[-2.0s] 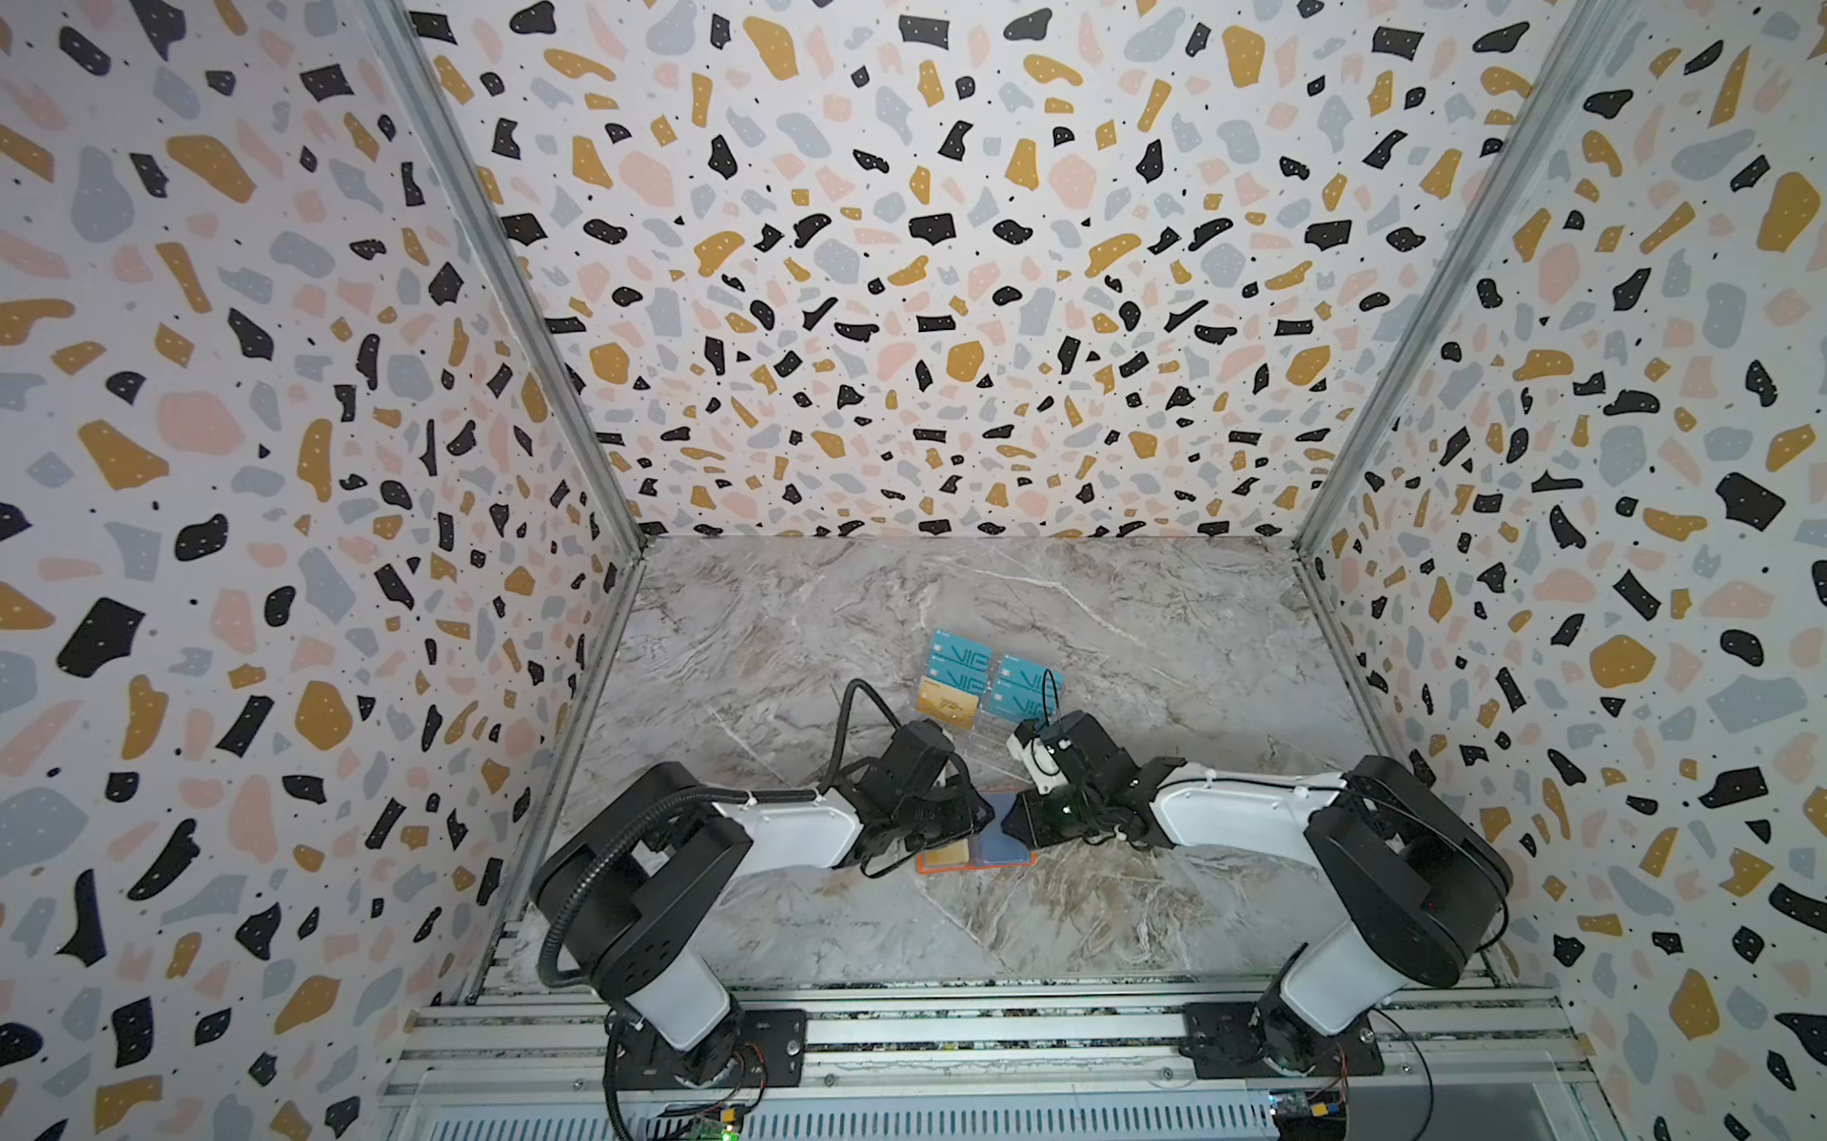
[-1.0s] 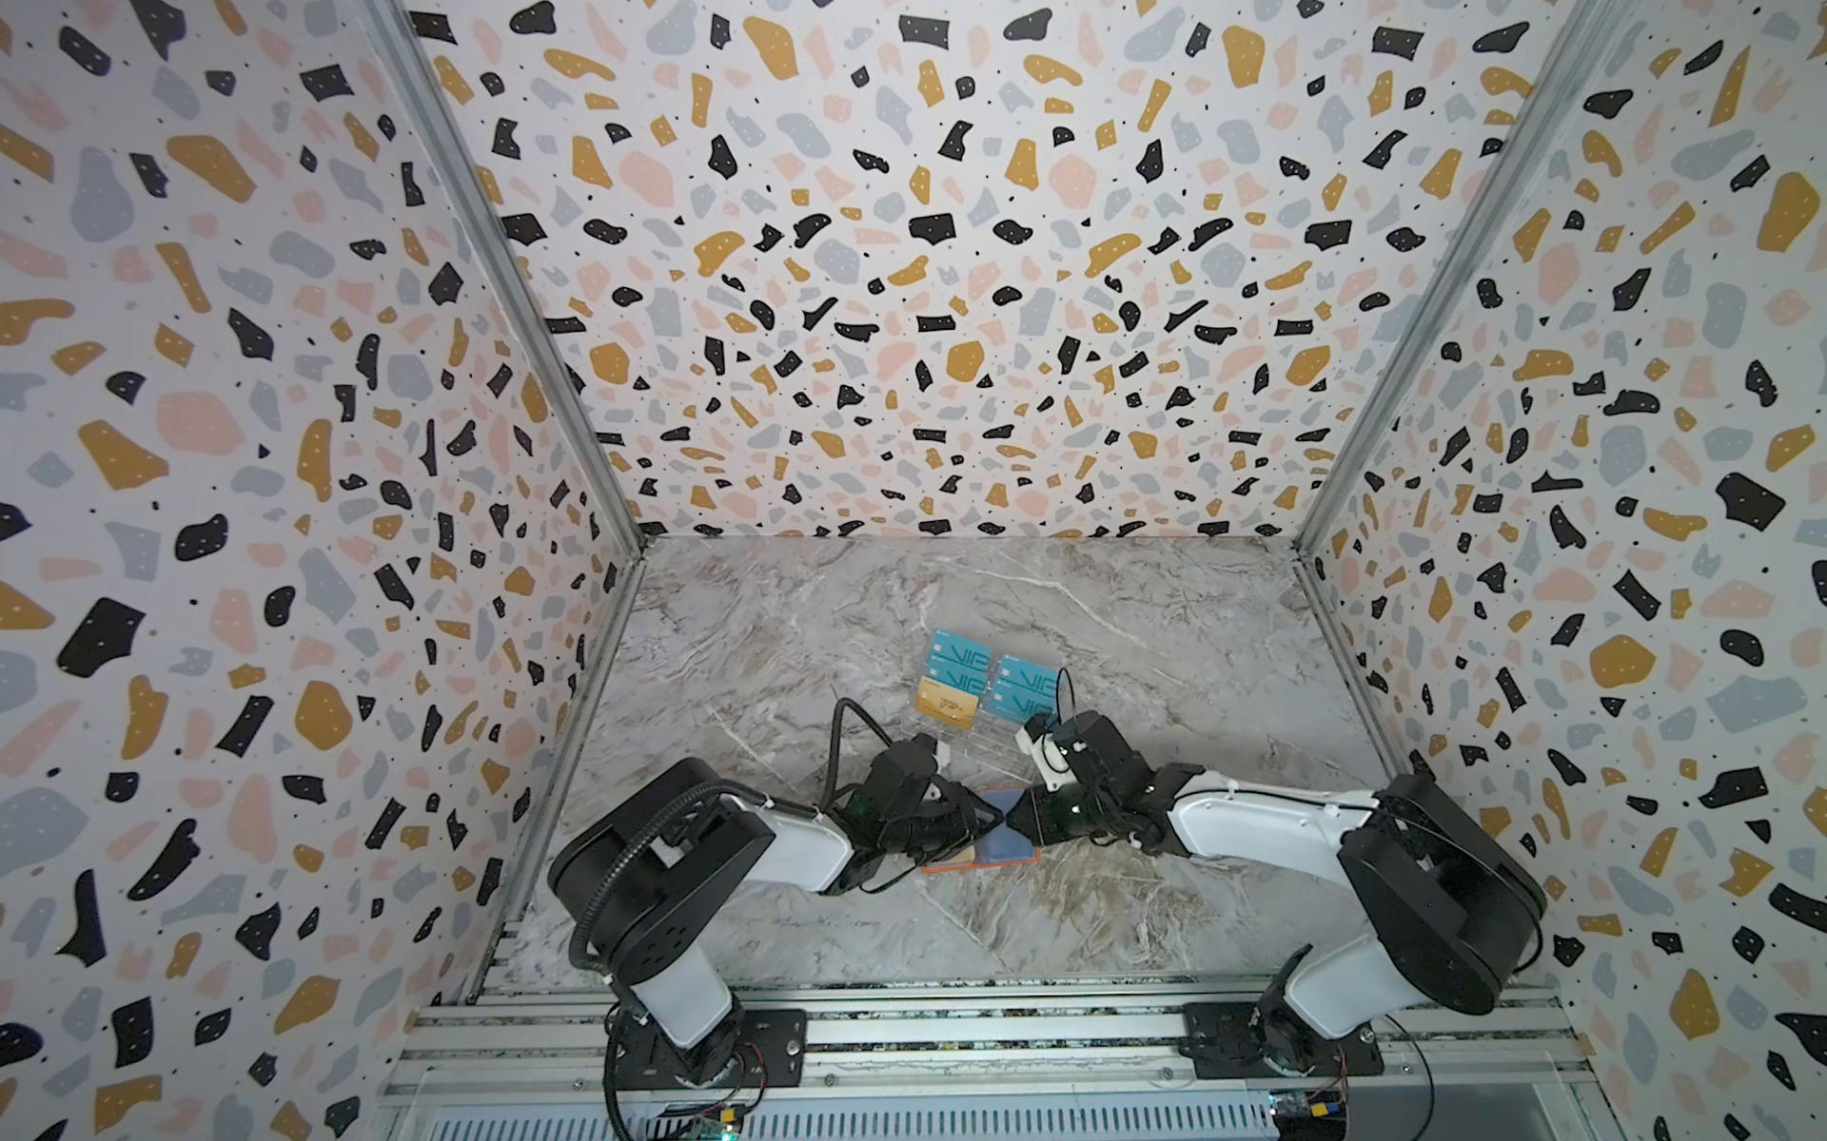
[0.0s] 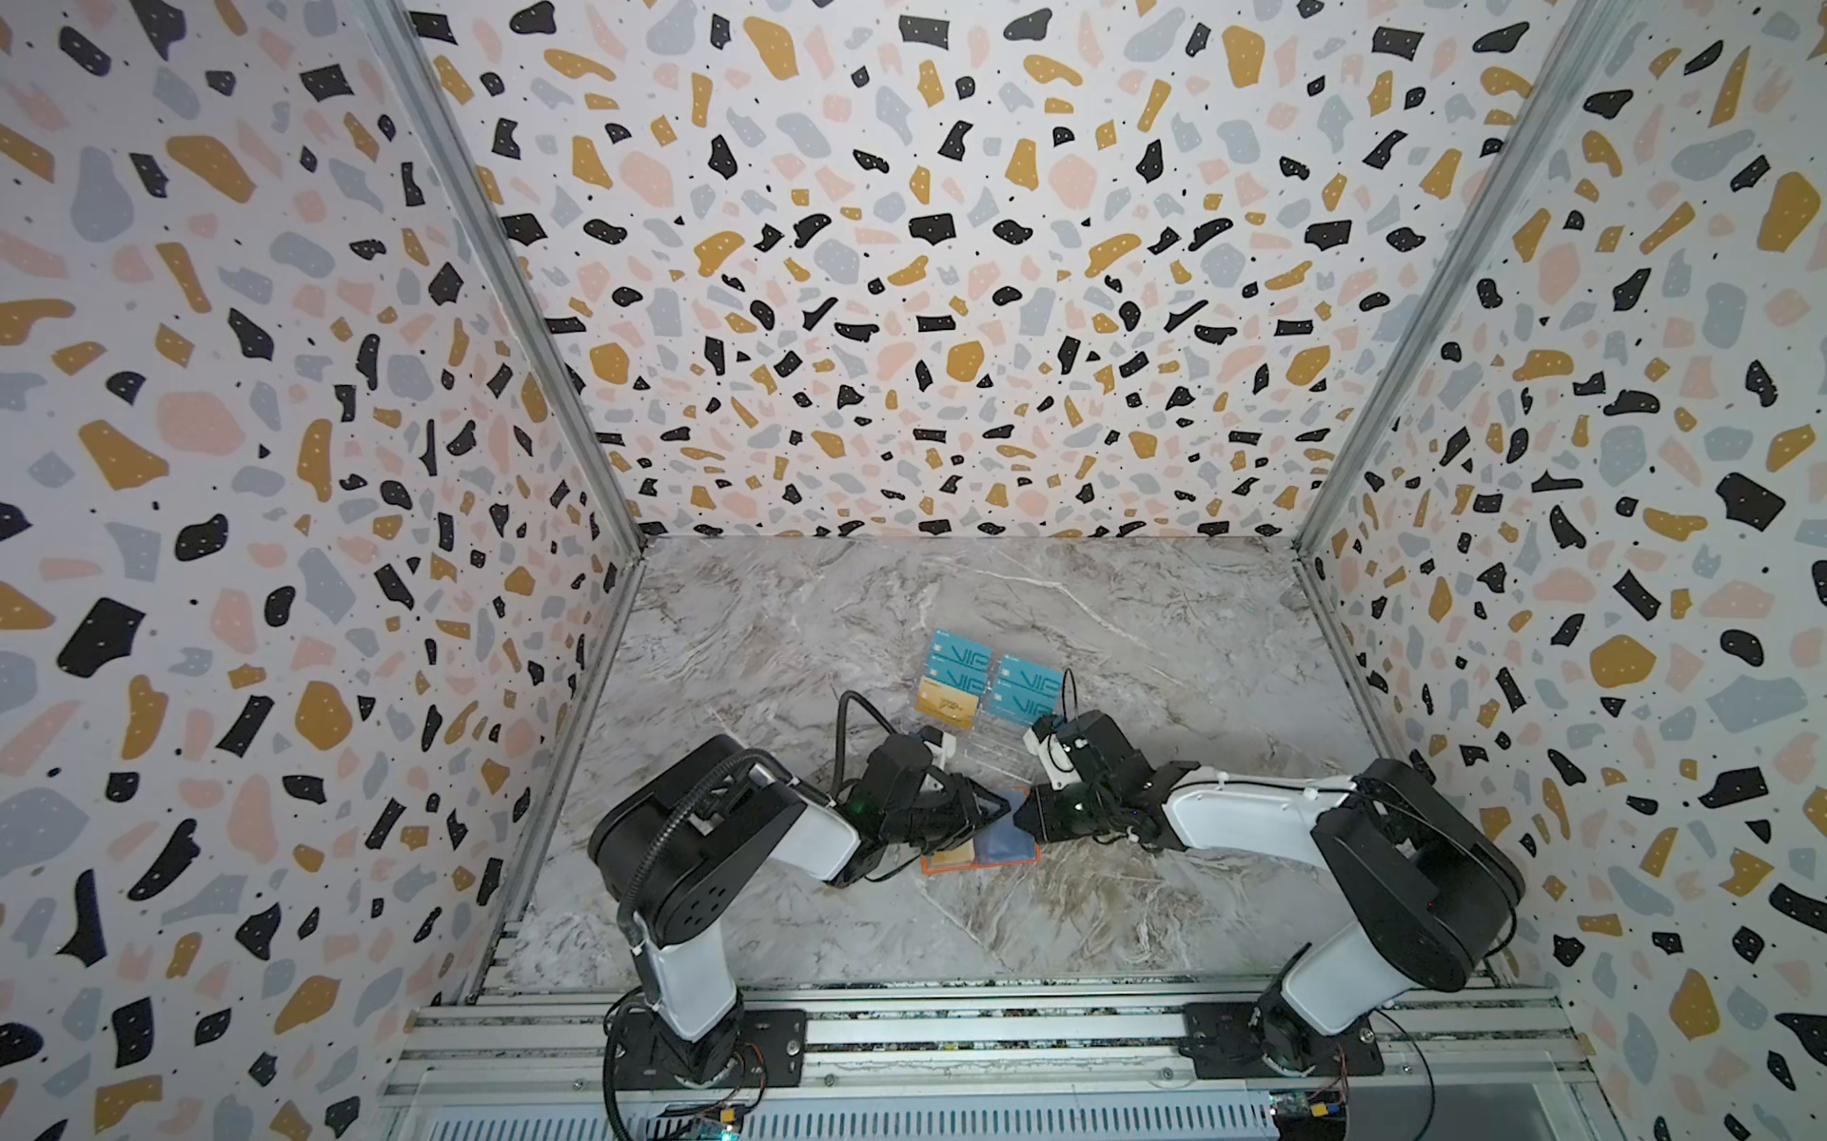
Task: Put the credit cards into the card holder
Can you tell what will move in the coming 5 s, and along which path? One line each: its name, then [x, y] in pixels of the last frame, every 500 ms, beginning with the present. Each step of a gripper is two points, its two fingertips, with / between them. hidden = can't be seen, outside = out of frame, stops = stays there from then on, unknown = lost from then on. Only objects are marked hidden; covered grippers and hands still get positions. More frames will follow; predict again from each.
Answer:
robot's left gripper: [995, 816]/[1007, 807] [998, 811]/[998, 811] [994, 814]/[994, 814] [993, 815]/[995, 813] [982, 815]/[1009, 797] [950, 815]/[984, 801] [933, 798]/[952, 790] [941, 830]/[954, 823] stops
robot's right gripper: [1011, 819]/[1017, 818] [1015, 809]/[1021, 809] [1027, 809]/[1033, 809] [1011, 822]/[1016, 821] [1002, 825]/[1007, 825] [990, 828]/[994, 827] [956, 845]/[960, 843] [953, 836]/[957, 835] [933, 705]/[941, 702] [931, 680]/[942, 674] [934, 683]/[950, 673]

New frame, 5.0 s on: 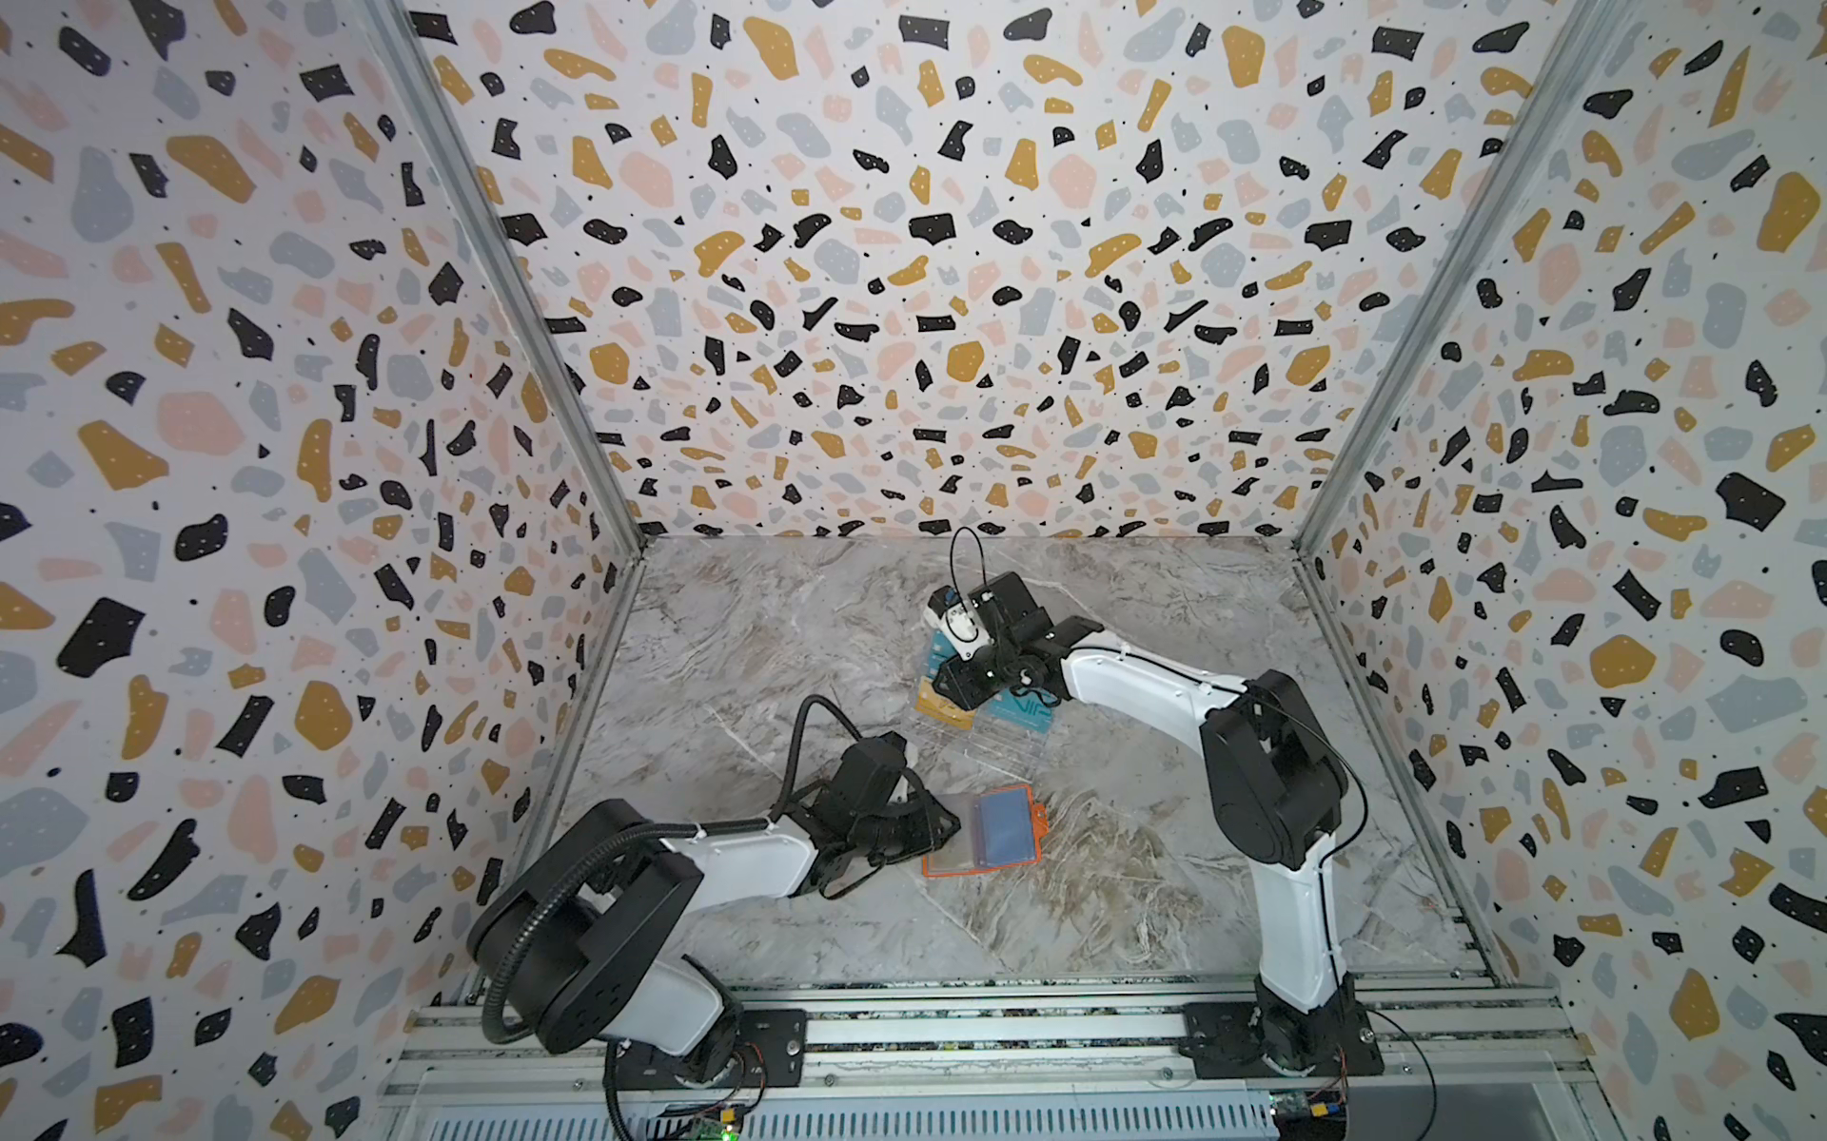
yellow credit card: [948, 702] [948, 702] [945, 702] [947, 692] [969, 715] [985, 785] [985, 816] [986, 844] [1002, 839] stops
robot's right gripper: [934, 683]/[950, 673] [936, 691]/[943, 686] [936, 687]/[937, 686] [938, 673]/[938, 672] [971, 714]/[972, 713] [989, 764]/[989, 764] [994, 792]/[994, 791] [995, 827]/[995, 827] [1011, 819]/[1012, 819] stops

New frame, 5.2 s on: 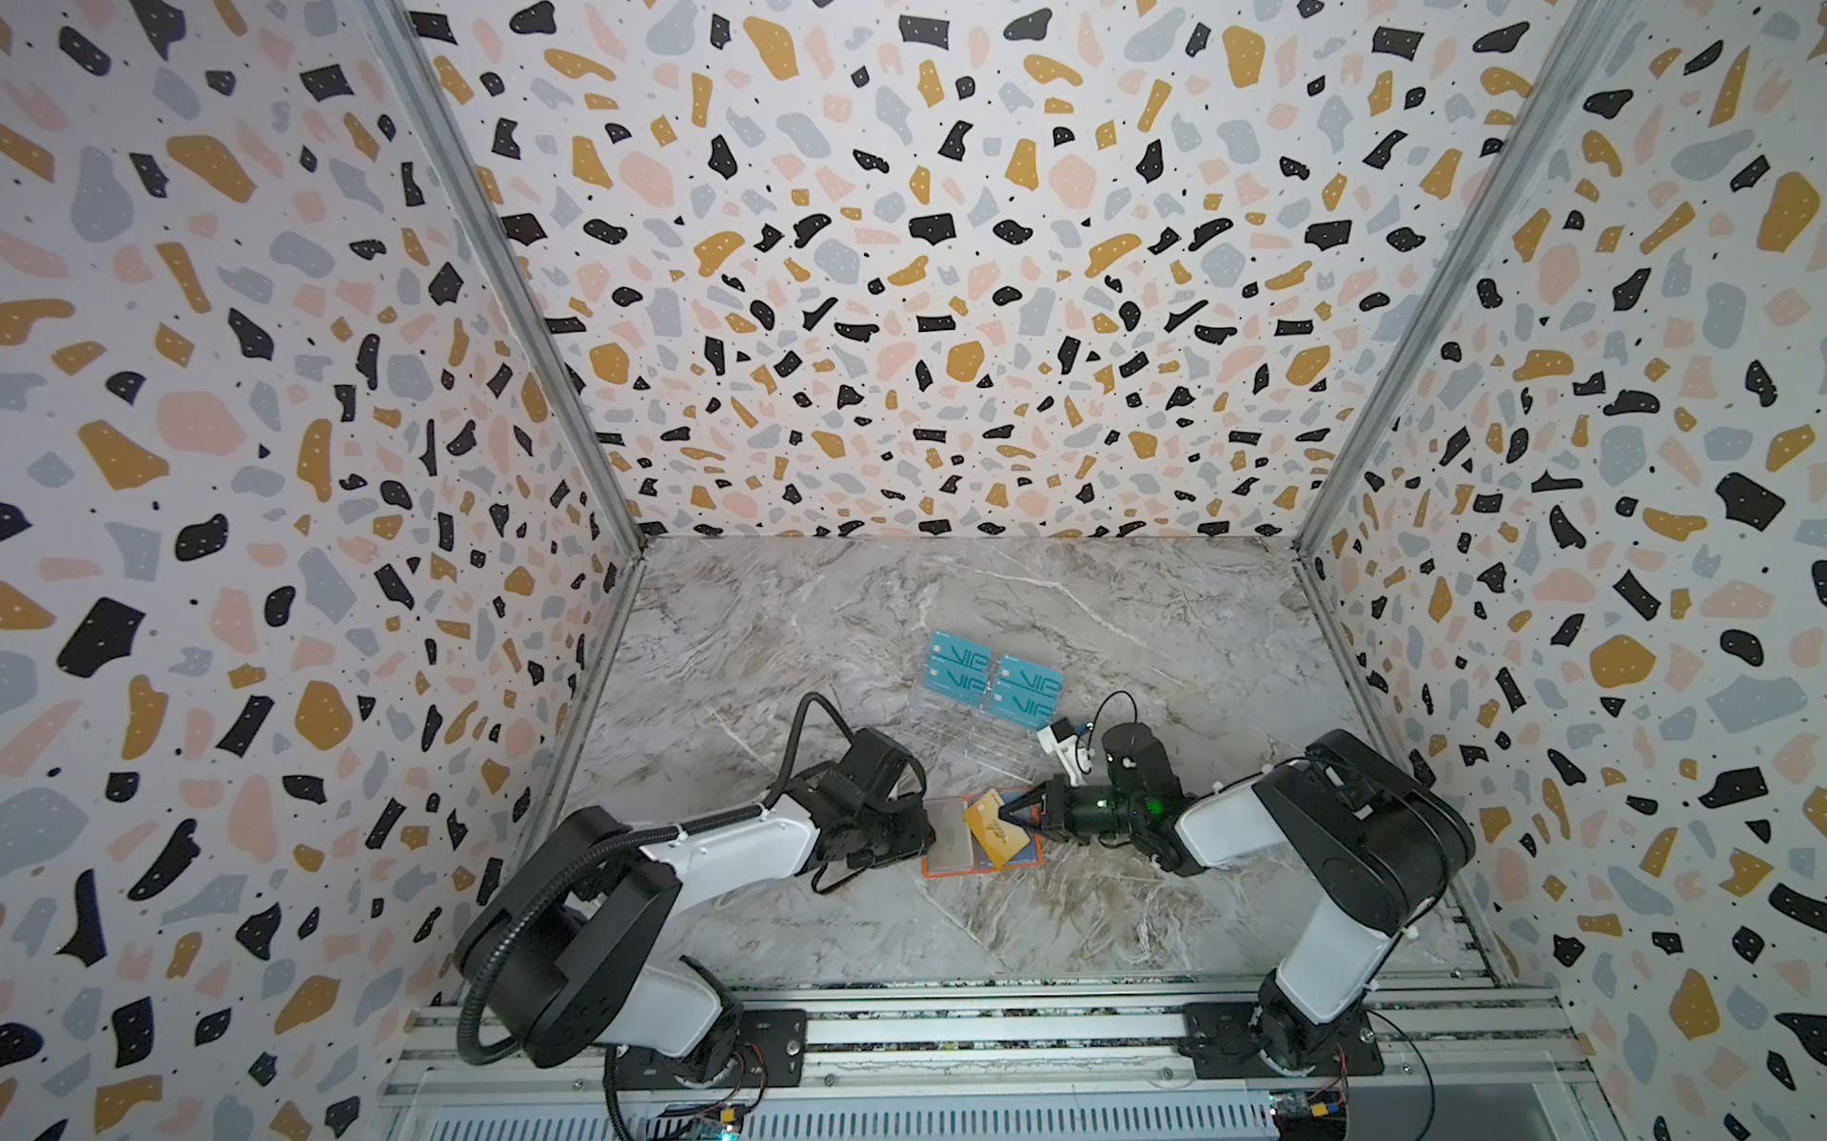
yellow credit card: [996, 830] [985, 830] [979, 830] [973, 830] [970, 827] [967, 827] [965, 827] stops
robot's right gripper: [1002, 814]/[1002, 814] [992, 815]/[992, 816] [988, 817]/[988, 817] [983, 815]/[984, 816] [978, 813]/[978, 814] [968, 820]/[977, 823] [961, 822]/[982, 821] [967, 830]/[995, 824] [961, 837]/[990, 829] [949, 841]/[978, 834] [947, 844]/[981, 837]

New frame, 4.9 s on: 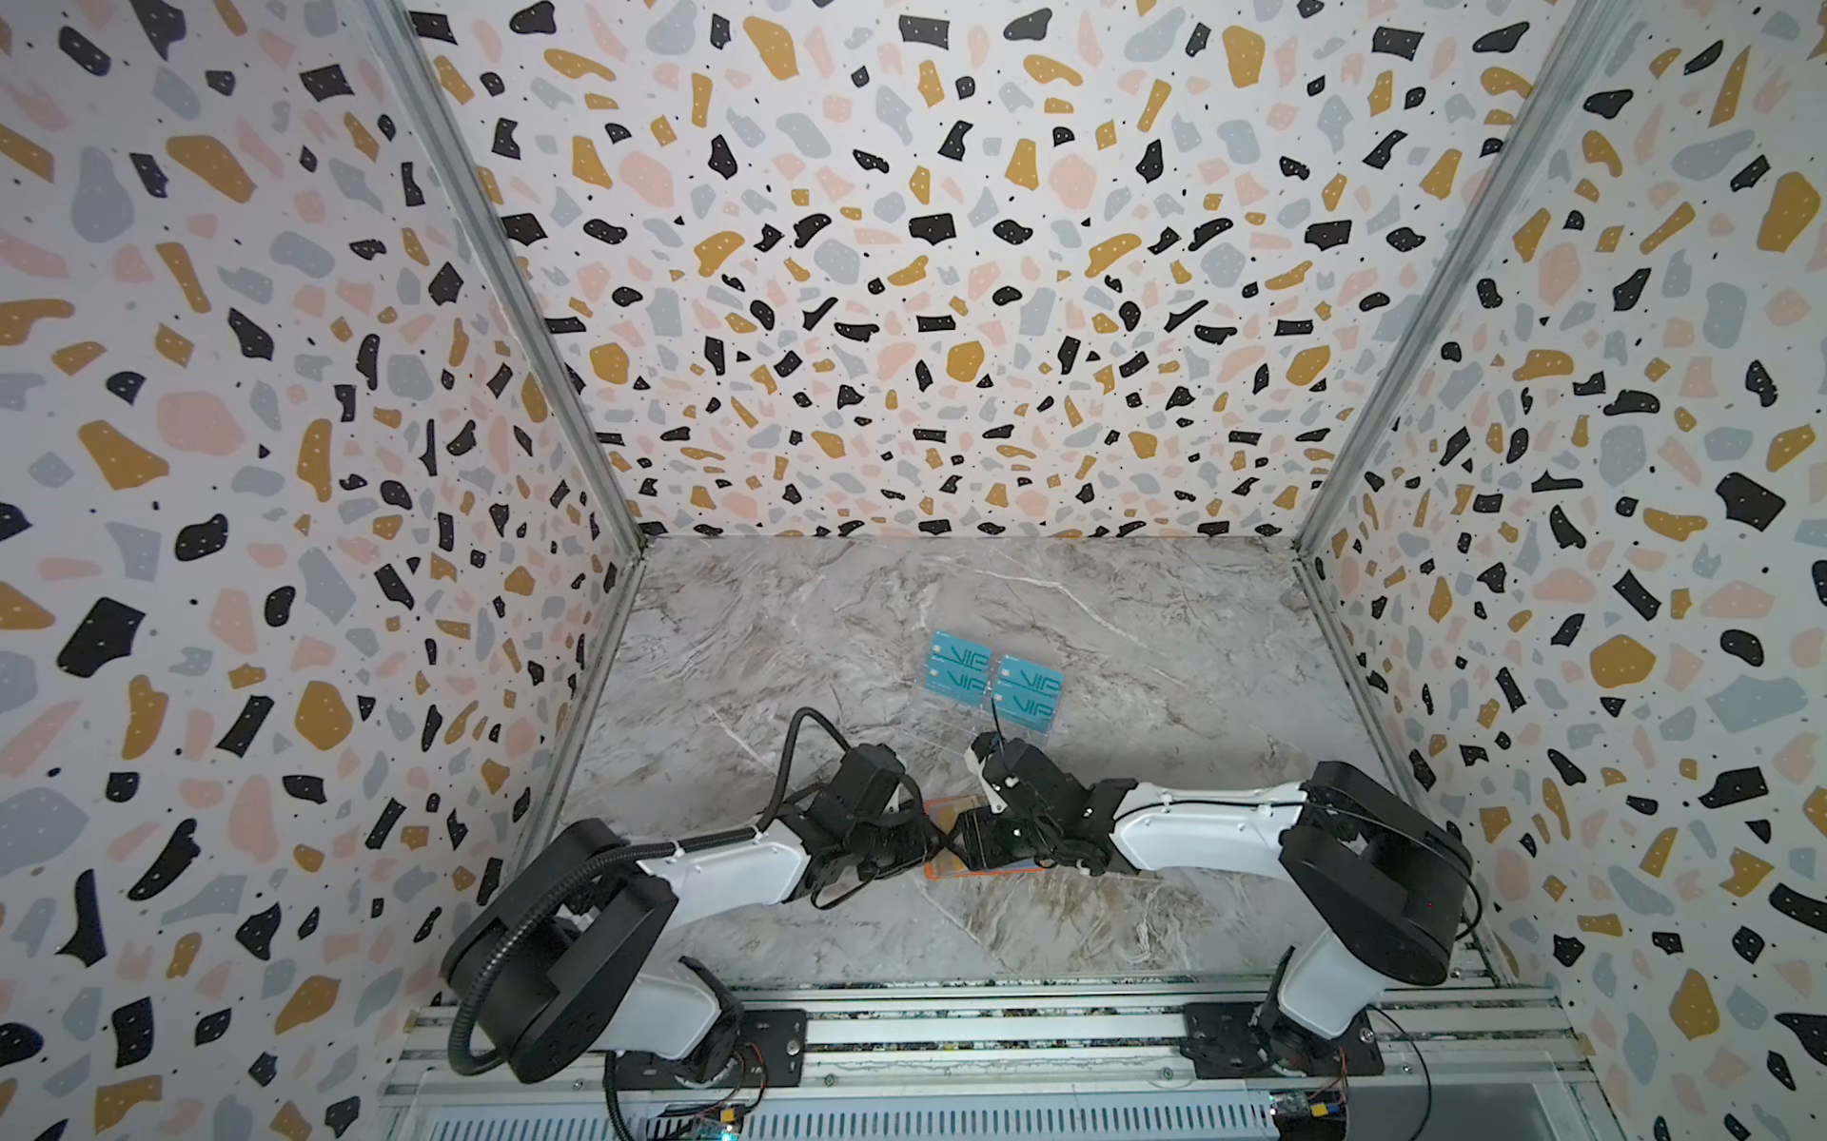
robot's left gripper: [935, 844]/[946, 839] [931, 836]/[944, 831] [932, 835]/[945, 830] [929, 839]/[941, 834] [909, 844]/[923, 840] [916, 819]/[931, 815] [948, 802]/[962, 799] [976, 812]/[991, 807] [978, 816]/[993, 811] [988, 818]/[1003, 811] [987, 828]/[1001, 820]
robot's right gripper: [944, 843]/[976, 837] [956, 842]/[989, 834] [949, 853]/[979, 844] [934, 857]/[965, 846] [931, 858]/[964, 844] [979, 810]/[1008, 802] [1002, 778]/[1011, 776] [995, 824]/[1004, 821] stops

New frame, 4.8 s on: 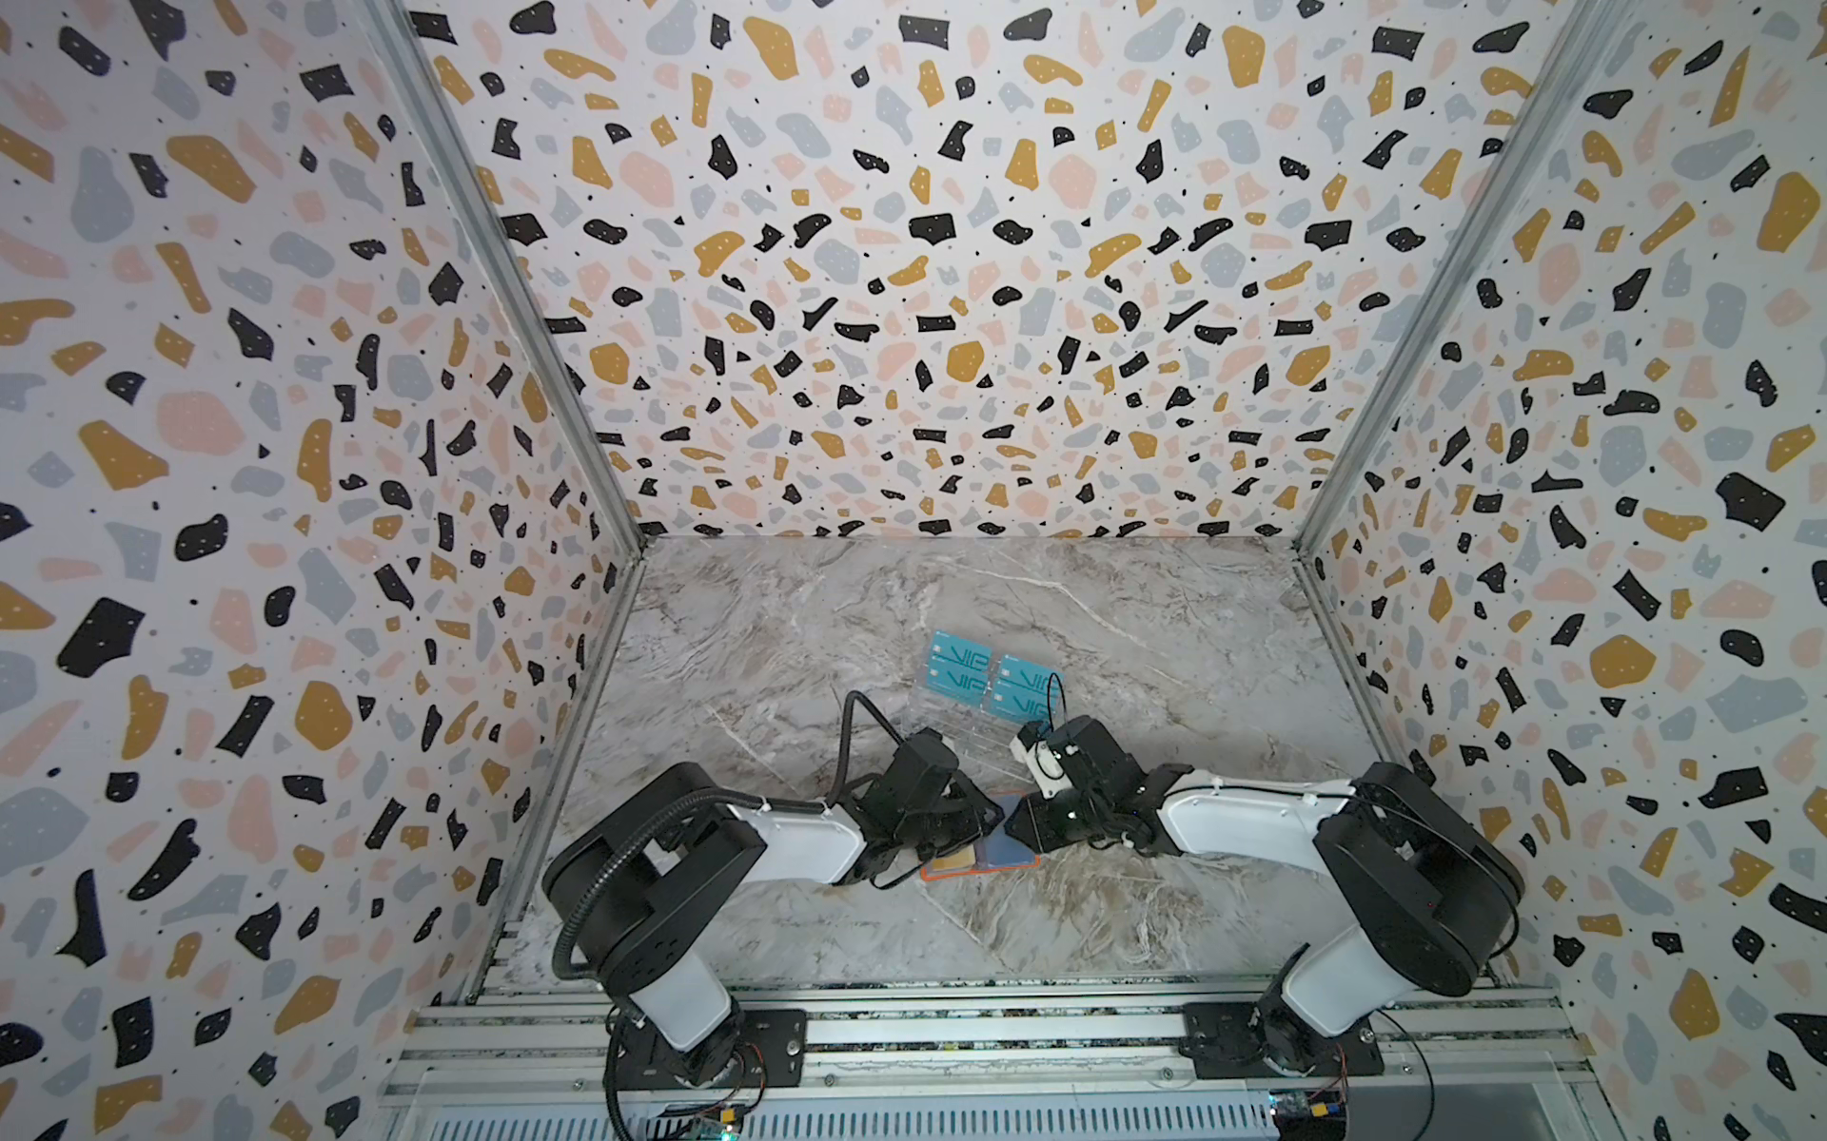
robot's left gripper: [988, 822]/[1003, 814] [987, 831]/[1000, 822] [992, 822]/[1004, 813] [999, 817]/[1001, 815] [997, 813]/[997, 813] [993, 820]/[993, 820] [990, 824]/[998, 818] [974, 818]/[1001, 800] [937, 794]/[960, 782] [922, 802]/[940, 794] [922, 831]/[941, 823]
robot's right gripper: [1003, 826]/[1013, 824] [1003, 826]/[1013, 824] [1012, 815]/[1021, 813] [1023, 820]/[1032, 818] [1030, 812]/[1040, 811] [1021, 819]/[1030, 818] [1010, 819]/[1019, 818] [1000, 813]/[1007, 812] [982, 831]/[988, 829] [967, 842]/[970, 841] [954, 844]/[956, 844]

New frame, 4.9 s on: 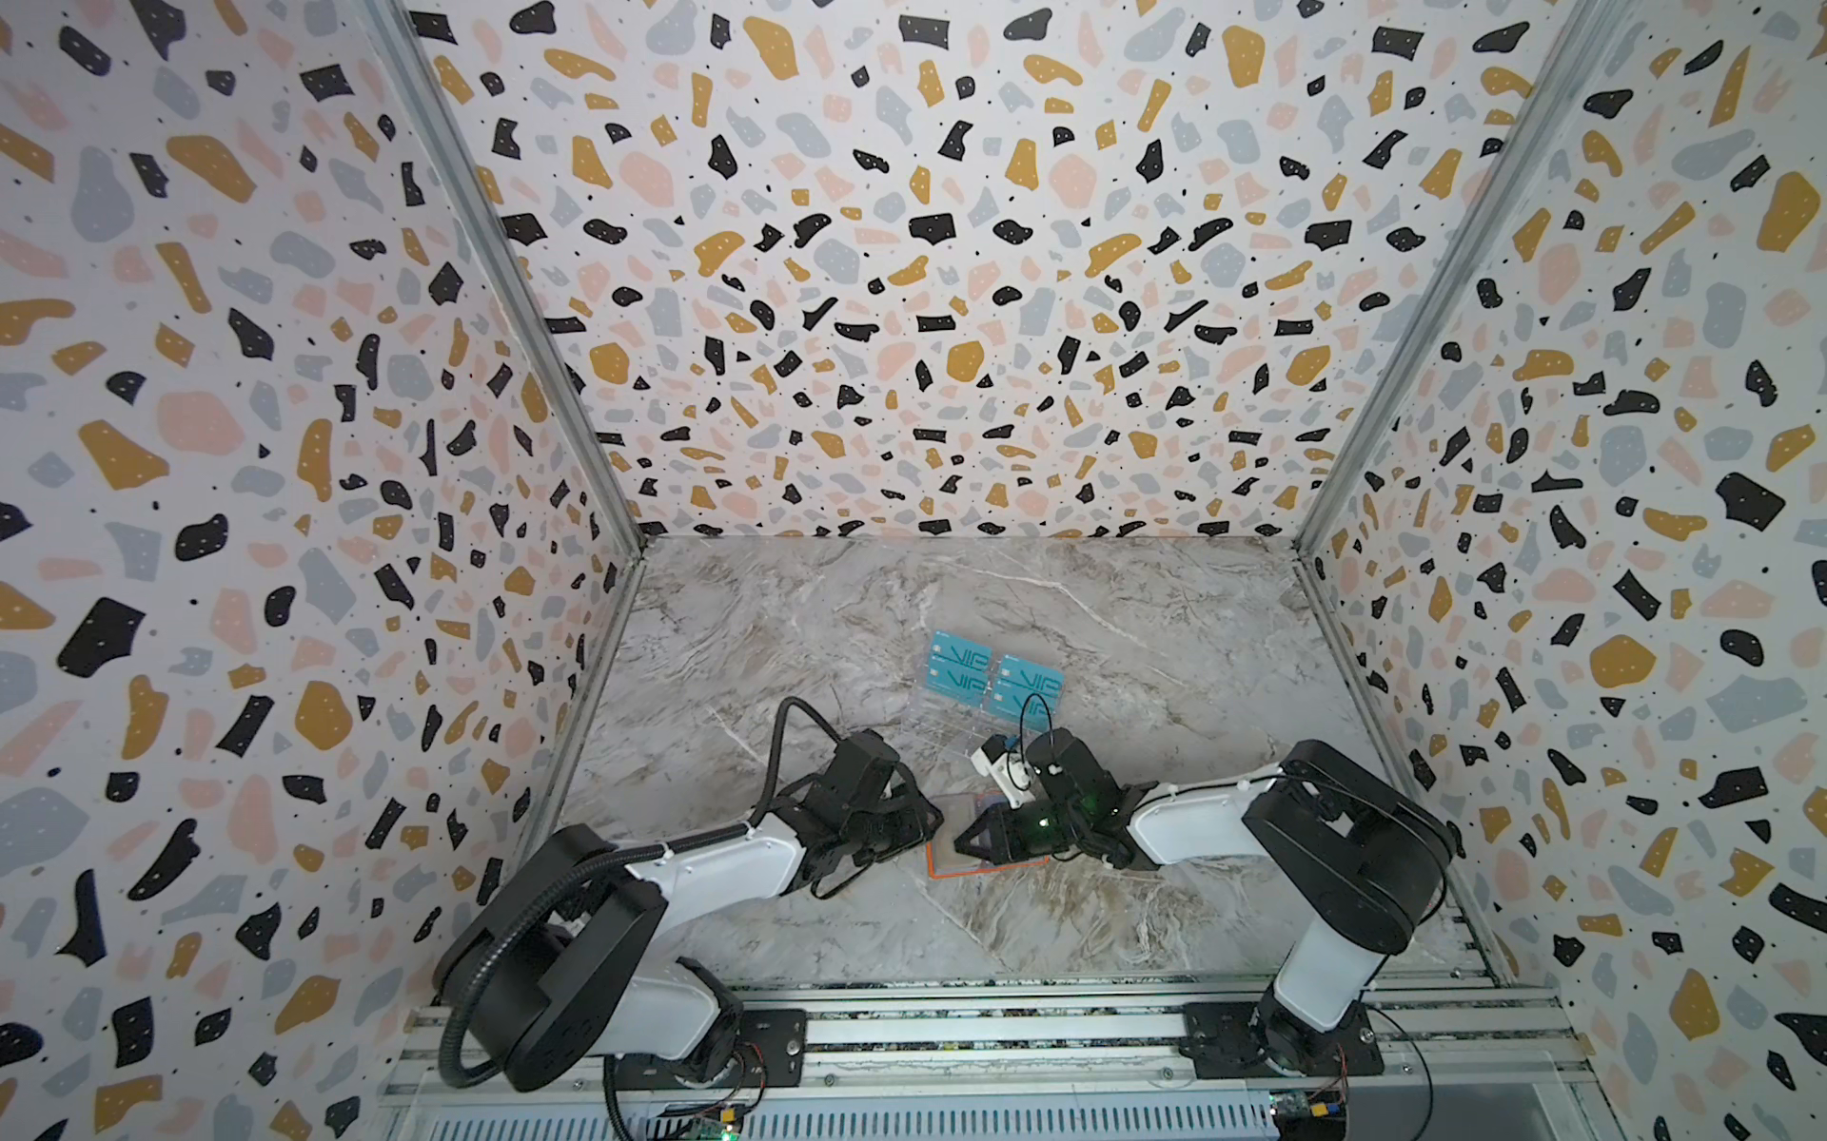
teal credit card: [1022, 705] [1022, 705] [1022, 705] [1022, 705] [1022, 705] [1022, 705] [1021, 703] [1015, 692] [1016, 741] [1019, 817] [1021, 835]
robot's right gripper: [956, 845]/[958, 845] [954, 797]/[957, 797] [995, 661]/[1006, 657] [1002, 676]/[1016, 669] [997, 689]/[1006, 683] [1001, 692]/[1007, 688] [1000, 696]/[1003, 693] [1002, 681]/[1003, 680] [1011, 699]/[1011, 699] [1018, 807]/[1018, 807] [1024, 811]/[1024, 811]

